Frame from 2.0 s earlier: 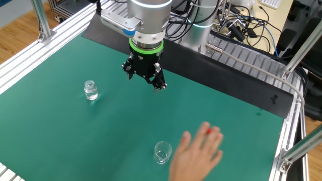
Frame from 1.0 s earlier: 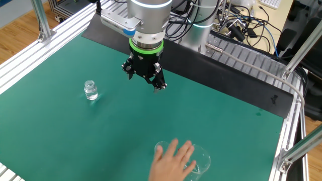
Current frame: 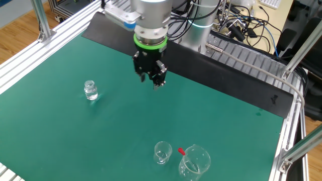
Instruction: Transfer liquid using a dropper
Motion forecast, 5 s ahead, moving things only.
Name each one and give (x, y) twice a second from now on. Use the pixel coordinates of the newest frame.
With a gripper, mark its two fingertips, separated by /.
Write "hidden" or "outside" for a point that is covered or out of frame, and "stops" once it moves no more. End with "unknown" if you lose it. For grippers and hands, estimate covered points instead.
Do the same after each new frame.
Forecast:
gripper: (156, 88)/(143, 80) (155, 86)/(151, 84) (153, 87)/(153, 87) (155, 92)/(155, 92) (162, 99)/(162, 99) (175, 113)/(167, 109) (180, 122)/(170, 116) (179, 122)/(170, 116) (182, 123)/(167, 115) (184, 122)/(165, 115) (180, 129)/(163, 122)

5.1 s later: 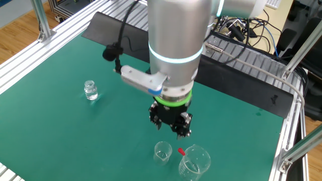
gripper: (179, 137)/(162, 129) (181, 142)/(164, 133) (186, 147)/(168, 138) (186, 152)/(169, 142) (187, 151)/(170, 142) (184, 151)/(173, 144) (187, 151)/(176, 145) (185, 150)/(179, 147) stops

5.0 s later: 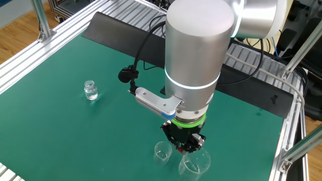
glass dropper with red bulb: (190, 162) (190, 162) (189, 157) (187, 147) (182, 139) (170, 131) (156, 126) (142, 124) (133, 120) stops
gripper: (185, 151)/(180, 148) (183, 150)/(182, 150) (183, 146)/(183, 146) (181, 136)/(181, 136) (172, 127)/(172, 127) (157, 120)/(157, 119) (147, 116)/(147, 116) (128, 116)/(128, 115) (123, 110)/(123, 110) stops

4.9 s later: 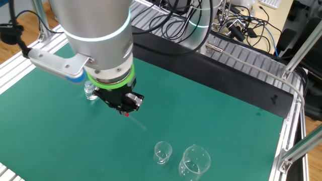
glass dropper with red bulb: (134, 120) (129, 115) (122, 108) (109, 92) (99, 78) (93, 76) (92, 75) (92, 76) (92, 76) (85, 74) (78, 71)
gripper: (123, 111)/(123, 111) (123, 109)/(122, 109) (111, 99)/(111, 99) (94, 83)/(94, 82) (87, 66)/(87, 66) (78, 61)/(77, 61) (78, 61)/(77, 61) (78, 61)/(77, 61) (77, 61)/(77, 61) (71, 61)/(70, 61) (63, 56)/(63, 56)

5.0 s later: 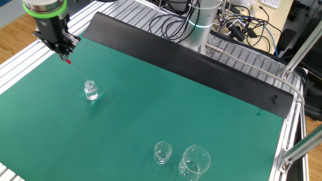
glass dropper with red bulb: (78, 71) (76, 68) (73, 67) (76, 70) (78, 73) (81, 75) (86, 77) (90, 78) (91, 79) (89, 80) (88, 80)
gripper: (65, 57)/(65, 57) (63, 51)/(63, 51) (59, 52)/(59, 52) (61, 54)/(61, 54) (64, 56)/(64, 56) (74, 59)/(73, 59) (82, 61)/(82, 60) (86, 64)/(86, 64) (86, 65)/(86, 65) (87, 66)/(85, 65) (90, 67)/(81, 63)

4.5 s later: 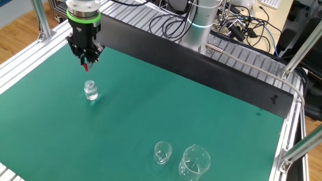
gripper: (87, 66)/(85, 64) (92, 68)/(80, 62) (95, 68)/(73, 58) (92, 68)/(73, 59) (85, 66)/(71, 61) (81, 65)/(75, 62) (78, 64)/(78, 64) (79, 64)/(77, 63) (84, 66)/(71, 61) (84, 66)/(73, 62) (81, 65)/(76, 63)

